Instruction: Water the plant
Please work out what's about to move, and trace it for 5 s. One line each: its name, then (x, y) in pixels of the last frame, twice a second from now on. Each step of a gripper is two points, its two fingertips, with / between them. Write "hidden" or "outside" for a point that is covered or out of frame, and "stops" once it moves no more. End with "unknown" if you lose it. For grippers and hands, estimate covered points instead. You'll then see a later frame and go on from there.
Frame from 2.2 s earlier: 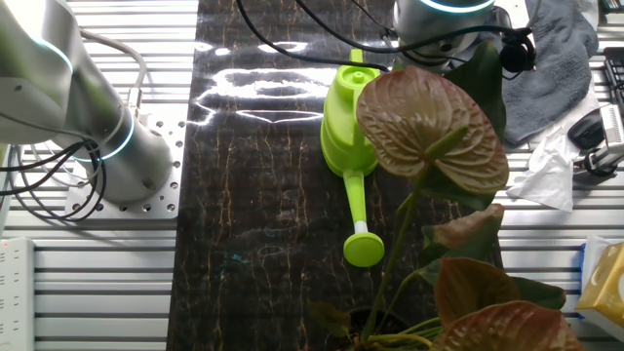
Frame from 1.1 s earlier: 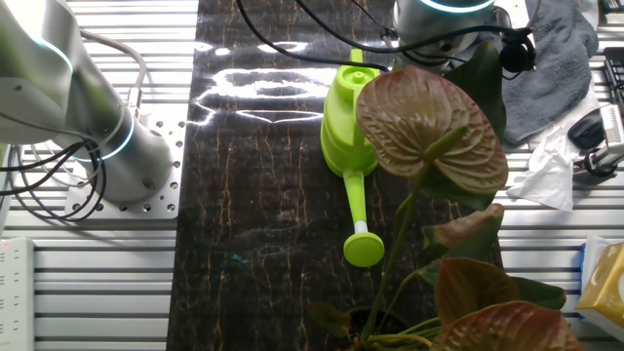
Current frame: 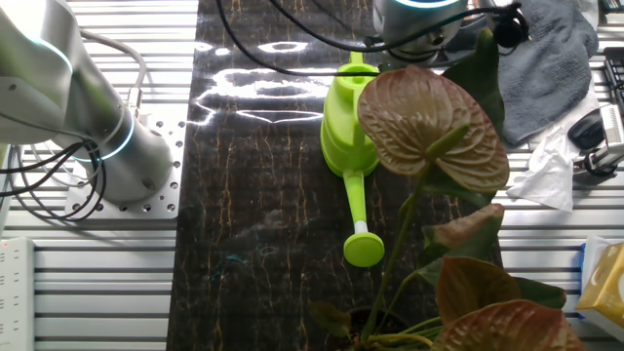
gripper: (391, 114)/(400, 134) (395, 122)/(395, 122) (395, 122)/(395, 122) (395, 122)/(395, 122) (395, 121)/(395, 121) (394, 117)/(394, 117) (394, 110)/(394, 110) (388, 96)/(388, 96) stops

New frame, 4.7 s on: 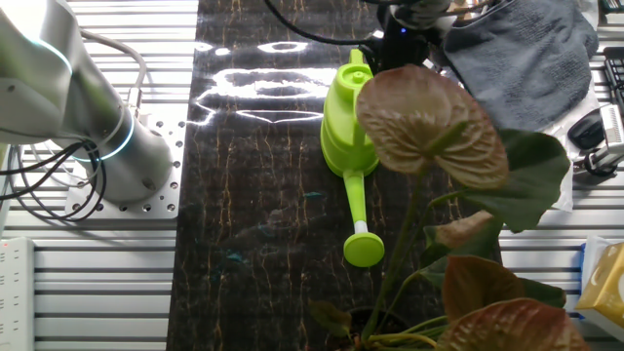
gripper: (386, 95)/(386, 95) (384, 95)/(384, 95) (385, 94)/(385, 94) (382, 92)/(386, 95) (378, 88)/(388, 94) (375, 85)/(394, 97) (375, 83)/(394, 97) (374, 84)/(393, 97) (378, 87)/(389, 95) stops

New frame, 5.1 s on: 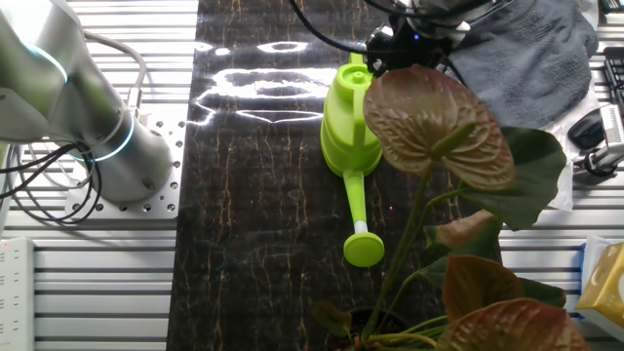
gripper: (379, 88)/(389, 94) (374, 85)/(395, 95) (373, 89)/(396, 93) (368, 89)/(402, 92) (368, 86)/(402, 93) (368, 84)/(401, 95) (369, 85)/(402, 95) (368, 85)/(401, 95) (369, 84)/(401, 96) (368, 85)/(402, 94) (368, 88)/(403, 91)

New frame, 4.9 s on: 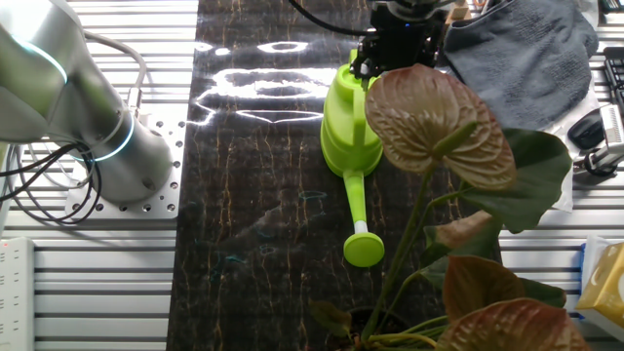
gripper: (368, 88)/(403, 91) (368, 88)/(402, 91) (368, 88)/(403, 92) (366, 81)/(401, 86) (353, 80)/(388, 84) (343, 87)/(377, 89) (342, 93)/(376, 94) (345, 96)/(378, 97) (345, 96)/(378, 98) (349, 94)/(374, 96) (352, 95)/(370, 97)

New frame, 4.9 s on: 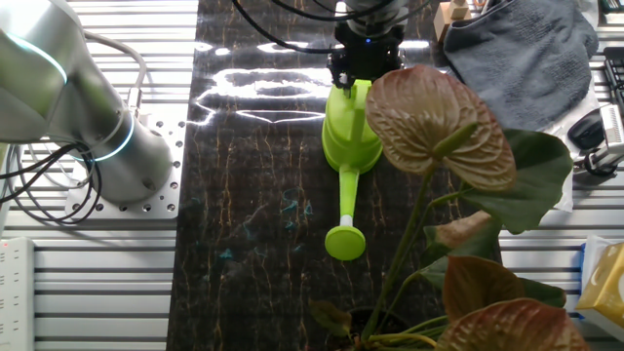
green watering can: (353, 137) (352, 135) (350, 134) (350, 134) (350, 132) (349, 129) (348, 126) (354, 122) stops
gripper: (350, 94)/(372, 97) (356, 95)/(366, 96) (356, 94)/(366, 96) (356, 94)/(366, 96) (355, 93)/(365, 95) (355, 90)/(364, 92) (353, 86)/(363, 88) (358, 82)/(368, 83) (362, 80)/(372, 81) stops

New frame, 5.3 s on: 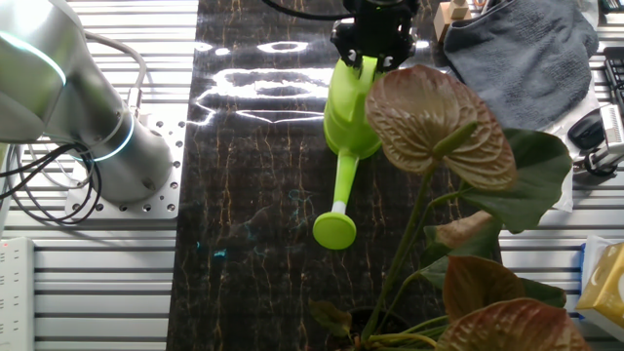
green watering can: (355, 118) (356, 115) (358, 112) (359, 110) (361, 107) (367, 100) (367, 94) (368, 90) stops
gripper: (361, 75)/(371, 77) (361, 72)/(371, 74) (363, 69)/(373, 71) (366, 64)/(377, 66) (367, 62)/(378, 64) (373, 55)/(384, 58) (376, 46)/(387, 48) stops

